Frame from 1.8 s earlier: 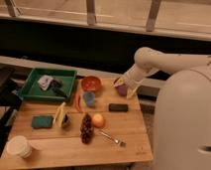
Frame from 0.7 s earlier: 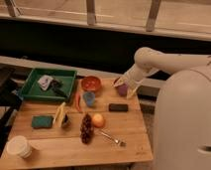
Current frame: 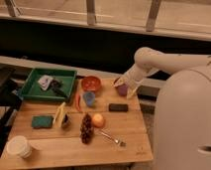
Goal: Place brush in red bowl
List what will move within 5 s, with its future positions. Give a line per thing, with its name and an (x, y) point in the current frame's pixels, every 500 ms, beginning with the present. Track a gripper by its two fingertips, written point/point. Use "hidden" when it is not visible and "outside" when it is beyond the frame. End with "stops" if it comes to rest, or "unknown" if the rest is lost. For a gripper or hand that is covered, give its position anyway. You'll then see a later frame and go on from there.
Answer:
robot's right gripper: (117, 85)/(130, 98) (114, 83)/(128, 95) (93, 81)/(109, 89) (76, 83)/(94, 88) (74, 83)/(91, 88) (61, 79)/(77, 82) (53, 77)/(70, 80) (53, 78)/(69, 80) (53, 78)/(69, 80) (50, 81)/(66, 83) (46, 86)/(62, 88)

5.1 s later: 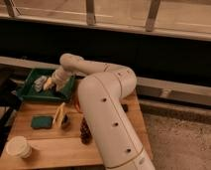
robot's right gripper: (46, 87)/(61, 89) (46, 87)/(62, 89) (46, 87)/(62, 89) (46, 87)/(61, 89) (45, 86)/(61, 88) (45, 84)/(60, 86) (50, 80)/(66, 81) (56, 80)/(71, 81) (53, 82)/(68, 82) (56, 85)/(71, 86) (55, 90)/(65, 91)

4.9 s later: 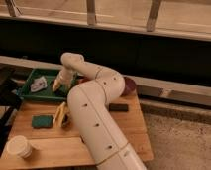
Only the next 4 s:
black brush: (58, 89) (59, 89) (63, 84) (68, 80) (75, 79) (85, 83) (87, 84) (87, 85) (86, 92)
robot's right gripper: (55, 90)/(67, 91) (58, 90)/(60, 91) (55, 83)/(56, 83) (60, 77)/(61, 77) (76, 78)/(77, 78) (87, 82)/(88, 83) (83, 82)/(93, 87) (79, 80)/(96, 88) (79, 80)/(96, 88)

